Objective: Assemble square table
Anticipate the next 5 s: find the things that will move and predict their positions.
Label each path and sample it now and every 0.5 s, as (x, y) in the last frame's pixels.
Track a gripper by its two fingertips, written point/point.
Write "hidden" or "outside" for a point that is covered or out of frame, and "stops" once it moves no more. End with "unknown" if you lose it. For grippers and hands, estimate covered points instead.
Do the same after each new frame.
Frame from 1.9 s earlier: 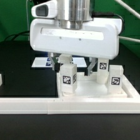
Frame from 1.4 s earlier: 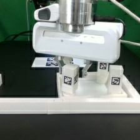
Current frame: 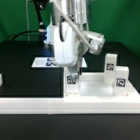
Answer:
white table leg: (73, 80) (74, 80) (74, 80) (74, 80) (73, 80) (70, 80) stops
white square tabletop with attached legs: (96, 85) (96, 85) (96, 85) (97, 85) (97, 85) (94, 85) (92, 85) stops
gripper: (77, 75)/(75, 78) (75, 76)/(83, 81) (69, 76)/(87, 81) (71, 79)/(85, 81) (72, 79)/(80, 81) (74, 79)/(73, 82) (67, 77)/(74, 82) (62, 76)/(80, 79) (58, 74)/(85, 73) (58, 76)/(84, 77) (61, 78)/(78, 79)

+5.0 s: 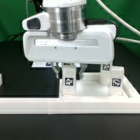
white table leg: (69, 80) (67, 80) (64, 80) (63, 81) (63, 81) (63, 81) (62, 81) (64, 81) (66, 81) stops
white square tabletop with attached legs: (92, 85) (90, 85) (88, 85) (86, 85) (86, 85) (86, 85) (86, 84) (87, 84) (89, 84) stops
gripper: (61, 78)/(78, 79) (64, 77)/(75, 80) (66, 78)/(69, 82) (65, 77)/(63, 81) (61, 77)/(74, 81) (53, 81)/(77, 82) (60, 81)/(69, 82) (66, 81)/(70, 85) (72, 82)/(67, 87) (73, 82)/(67, 87) (70, 76)/(72, 85)

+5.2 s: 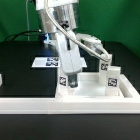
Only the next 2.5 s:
white table leg: (67, 81) (67, 81) (69, 81) (70, 81) (71, 81) (71, 80)
white square tabletop with attached legs: (89, 85) (89, 85) (91, 85) (92, 84) (94, 82) (95, 81)
gripper: (69, 76)/(73, 85) (62, 76)/(80, 82) (68, 77)/(73, 81) (69, 77)/(69, 82) (75, 76)/(71, 82) (76, 75)/(68, 83)

